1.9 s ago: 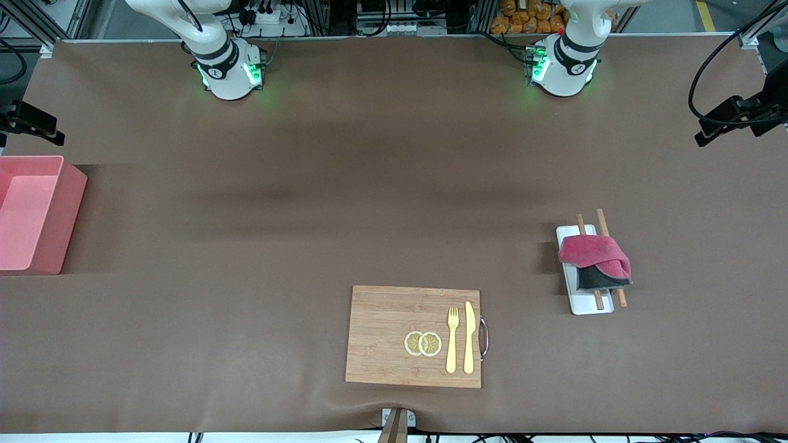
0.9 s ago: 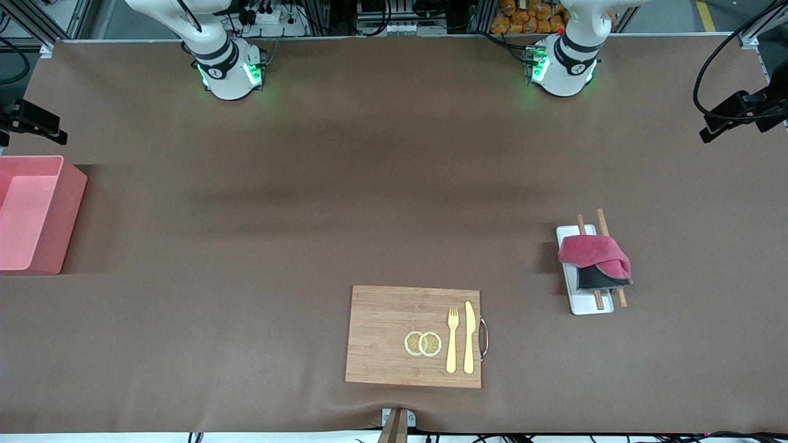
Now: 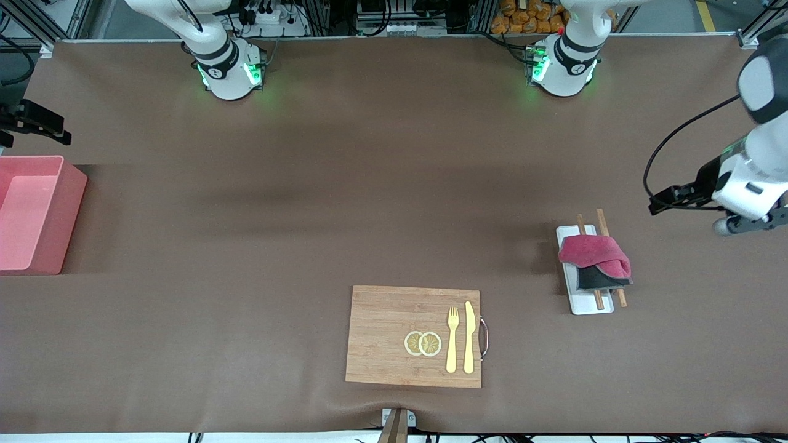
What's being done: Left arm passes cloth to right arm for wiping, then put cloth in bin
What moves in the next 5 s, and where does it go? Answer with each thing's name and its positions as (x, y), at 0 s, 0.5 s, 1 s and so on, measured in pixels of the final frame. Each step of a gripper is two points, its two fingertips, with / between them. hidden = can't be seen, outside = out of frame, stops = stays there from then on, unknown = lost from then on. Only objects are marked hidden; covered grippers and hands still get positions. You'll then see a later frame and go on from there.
pink and grey cloth: (597, 260) (597, 260) (597, 260) (597, 260) (598, 260) (598, 261) (546, 253) (476, 243) (412, 240) (351, 242) (336, 244)
robot's left gripper: (654, 210)/(696, 202) (623, 239)/(660, 234) (612, 251)/(639, 248) (607, 256)/(631, 252) (604, 257)/(622, 254) (612, 257)/(616, 256) (593, 256)/(596, 256) (504, 241)/(507, 240) (400, 232)/(402, 230) (353, 230)/(354, 228) (344, 233)/(344, 230)
robot's right gripper: (15, 143)/(69, 141) (37, 152)/(90, 147) (69, 171)/(118, 162) (176, 212)/(213, 200) (195, 208)/(230, 196) (202, 198)/(234, 190) (211, 188)/(242, 184) (225, 190)/(253, 190) (251, 212)/(274, 228) (279, 232)/(300, 254) (314, 222)/(335, 245)

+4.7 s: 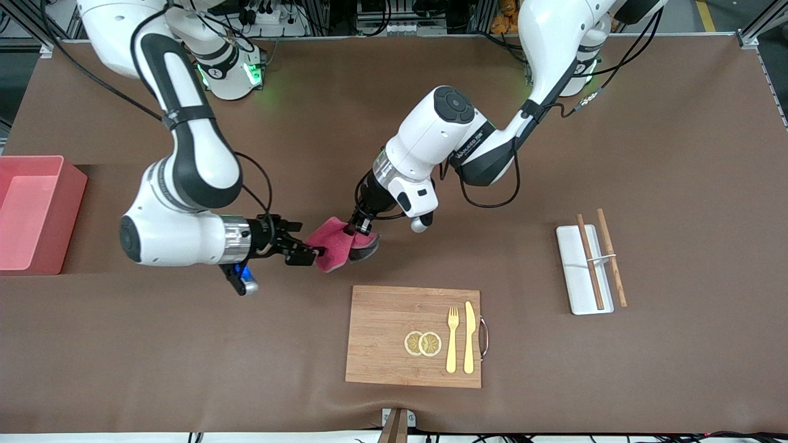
pink and grey cloth: (340, 244) (332, 244) (325, 245) (307, 244) (252, 239) (146, 226) (84, 222) (144, 230) (136, 220) (128, 210) (66, 192)
robot's left gripper: (347, 232)/(348, 229) (344, 233)/(344, 230) (344, 235)/(344, 231) (364, 245)/(369, 215) (439, 242)/(455, 207) (529, 239)/(558, 210) (608, 229)/(641, 203) (666, 197)/(712, 181) (677, 168)/(726, 156) (679, 154)/(729, 143) (674, 146)/(725, 135)
robot's right gripper: (302, 227)/(324, 249) (320, 226)/(334, 241) (328, 233)/(328, 234) (297, 230)/(298, 230) (214, 237)/(214, 237) (114, 227)/(115, 227) (53, 216)/(54, 216) (135, 233)/(135, 232) (221, 238)/(222, 238) (147, 217)/(148, 217) (35, 186)/(36, 186)

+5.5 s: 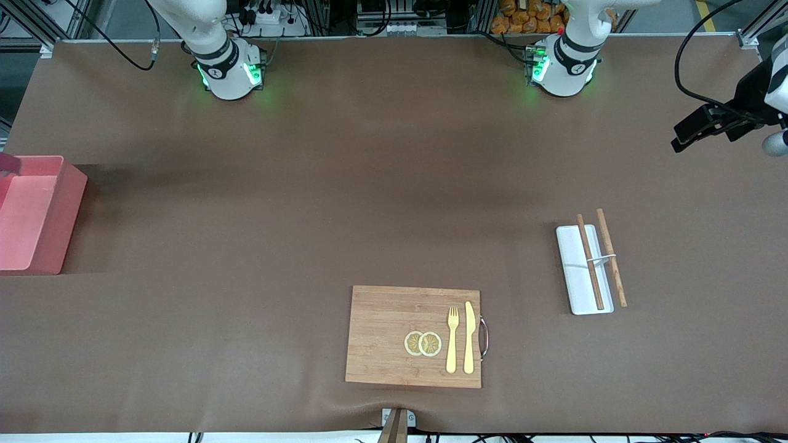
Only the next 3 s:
pink and grey cloth: (5, 164) (10, 200) (23, 210) (30, 215) stops
robot's right gripper: outside outside outside/(13, 192) (33, 197)/(81, 186) (62, 160)/(108, 163) (40, 149)/(89, 152) (31, 141)/(80, 145)

